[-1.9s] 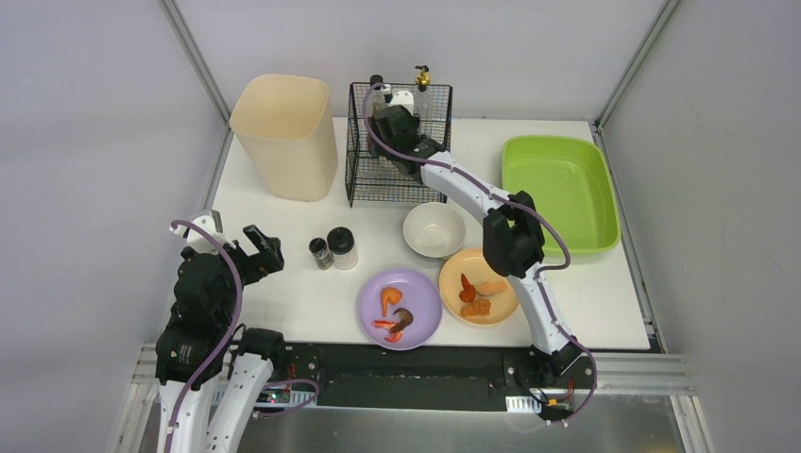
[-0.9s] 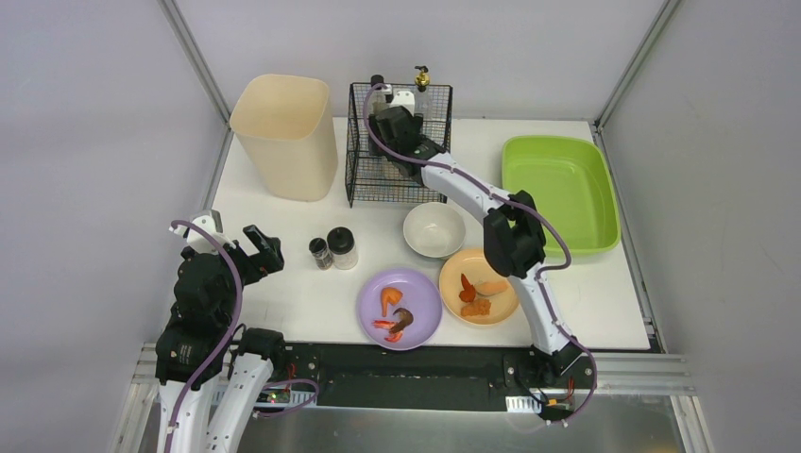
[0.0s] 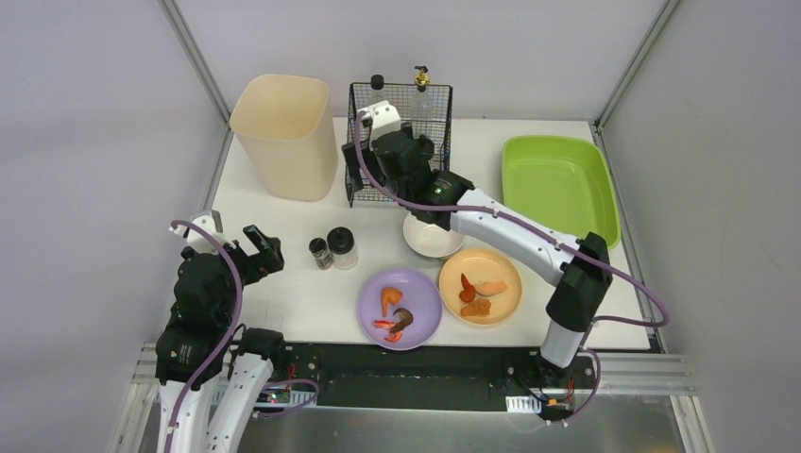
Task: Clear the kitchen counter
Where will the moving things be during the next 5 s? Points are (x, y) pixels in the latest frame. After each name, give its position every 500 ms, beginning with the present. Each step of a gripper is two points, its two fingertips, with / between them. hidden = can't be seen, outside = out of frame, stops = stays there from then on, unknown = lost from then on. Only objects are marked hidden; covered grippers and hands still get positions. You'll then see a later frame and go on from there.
wide glass jar with black lid: (342, 248) (342, 248) (342, 248) (342, 248) (342, 248) (346, 248) hidden (372, 164) hidden hidden hidden
robot's right gripper: (353, 165)/(389, 151) (352, 247)/(379, 222) (344, 259)/(367, 233) (331, 249)/(355, 224) (331, 246)/(350, 227) (332, 245)/(348, 230) (339, 230)/(358, 214) (352, 168)/(376, 158) (354, 154)/(377, 147) (358, 162)/(380, 156) (359, 166)/(381, 162)

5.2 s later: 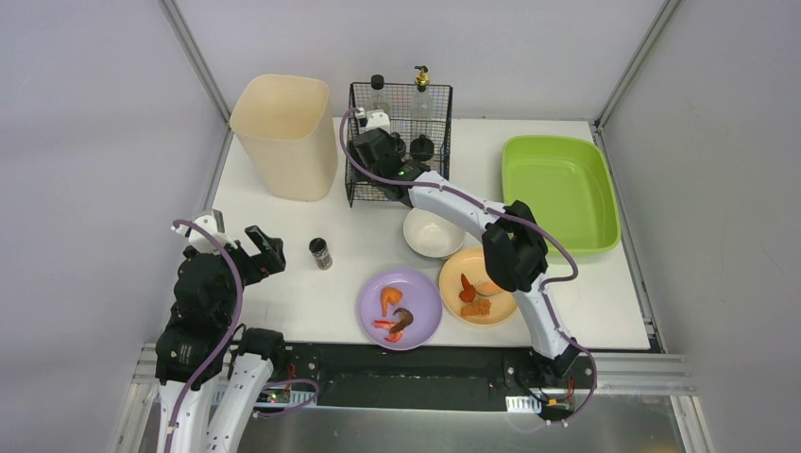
robot's right gripper: (359, 166)/(381, 162) (364, 169)/(393, 165) (363, 177)/(397, 169) (330, 233)/(362, 214) (310, 256)/(339, 234) (304, 257)/(332, 236) (310, 257)/(331, 242) (315, 256)/(327, 246) (328, 224)/(343, 214) (386, 170)/(403, 164) (406, 156)/(422, 153)

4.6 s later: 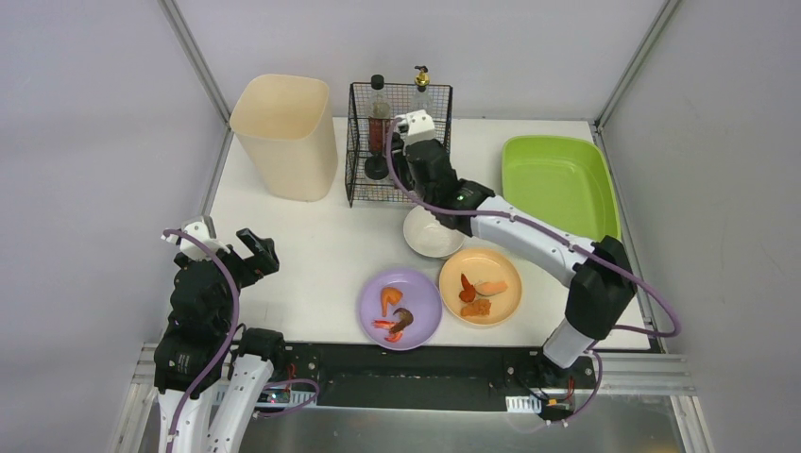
robot's right gripper: (395, 164)/(411, 160) (405, 157)/(421, 155) (402, 170)/(417, 168) (397, 173)/(417, 170) (397, 174)/(423, 171) (410, 163)/(444, 160) (436, 187)/(474, 189) (468, 227)/(505, 235) (503, 261)/(538, 279) (506, 287)/(535, 307) (502, 302)/(518, 314)

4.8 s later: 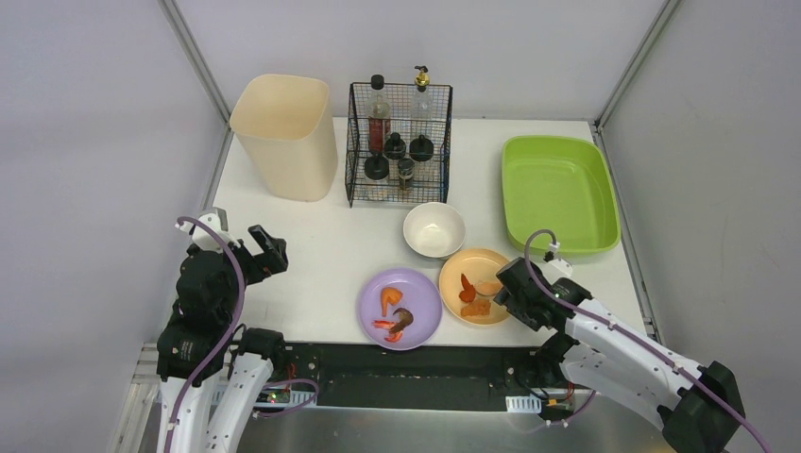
orange plate: (481, 287) (477, 286) (474, 283) (477, 283) (478, 279) (470, 267) (466, 267) (462, 267) stops
red-brown chicken wing: (467, 289) (465, 288) (462, 287) (464, 288) (463, 285) (455, 276) (451, 275) (448, 275) stops
golden fried chicken piece: (476, 308) (474, 306) (471, 304) (475, 305) (478, 304) (472, 293) (469, 293) (466, 294) stops
pink salmon slice: (492, 288) (490, 286) (487, 283) (490, 282) (489, 277) (481, 265) (477, 264) (473, 263) stops
robot's left gripper: (243, 250)/(282, 239) (245, 250)/(283, 239) (246, 249)/(285, 239) (246, 249)/(285, 239) (257, 241)/(295, 230) (254, 199)/(290, 180) (254, 177)/(281, 145) (261, 164)/(276, 127) (274, 153)/(284, 124) (275, 148)/(278, 140) (260, 158)/(260, 157)
robot's right gripper: (502, 299)/(524, 314) (508, 306)/(512, 310) (508, 304)/(508, 304) (516, 305)/(516, 305) (518, 298)/(518, 298) (512, 285)/(512, 285) (501, 277)/(501, 277) (499, 279)/(499, 279) stops

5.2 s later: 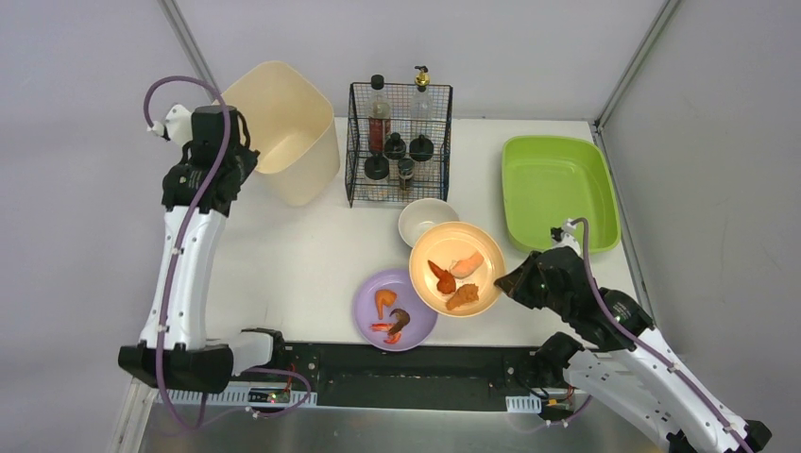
orange plate: (457, 269) (459, 257) (456, 245) (444, 226) (422, 199) (384, 166) (332, 155) (317, 168) (303, 181) (293, 191) (281, 168)
beige bin: (283, 133) (289, 171) (298, 209) (306, 224) stops
red-brown chicken wing: (443, 279) (445, 270) (442, 262) (429, 245) (408, 219) (370, 189) (322, 182) (311, 197) (300, 211) (297, 219) (300, 242)
golden fried chicken piece: (463, 297) (465, 286) (465, 277) (455, 258) (434, 231) (398, 199) (352, 184) (339, 194) (327, 205) (324, 214) hidden
pink salmon slice: (467, 265) (472, 257) (472, 249) (461, 230) (441, 203) (404, 174) (356, 159) (340, 170) (325, 181) (321, 191) hidden
robot's left gripper: (244, 158)/(245, 157) (243, 191)/(244, 191) (257, 225)/(258, 224) (262, 228)/(262, 228) (259, 228)/(281, 216) (250, 229)/(278, 215) (238, 235)/(270, 222) stops
robot's right gripper: (498, 282)/(498, 282) (502, 268)/(502, 268) (504, 260)/(504, 260) (492, 240)/(492, 240) (471, 208)/(471, 208) (432, 173)/(432, 173) (382, 155)/(382, 155) (352, 160)/(352, 160) (343, 165)/(343, 165) (337, 172)/(337, 171) (324, 151)/(324, 151)

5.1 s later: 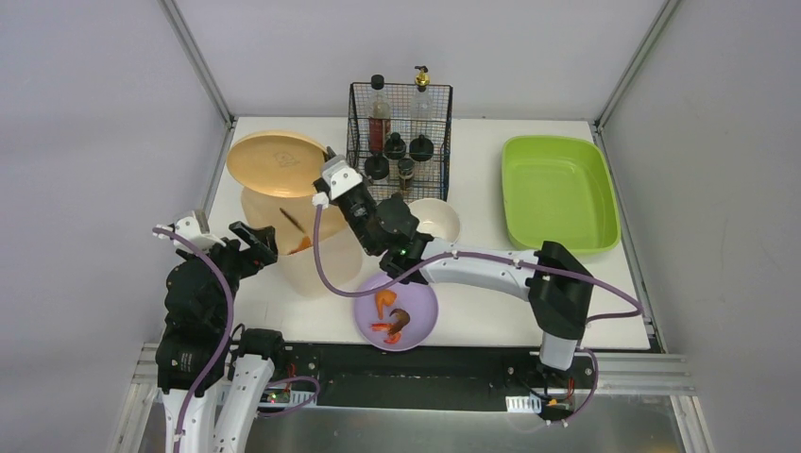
orange plate: (279, 164) (276, 163) (309, 133) (455, 78) (508, 121) (558, 162) (544, 175) stops
robot's right gripper: (325, 149)/(325, 149) (320, 152)/(321, 152) (359, 128)/(359, 128) (511, 92)/(512, 92) (604, 141)/(605, 141) (584, 187)/(584, 188) (564, 201)/(564, 201) (561, 191)/(567, 209) (561, 183)/(575, 205) (515, 197)/(536, 215) (456, 263)/(481, 271)

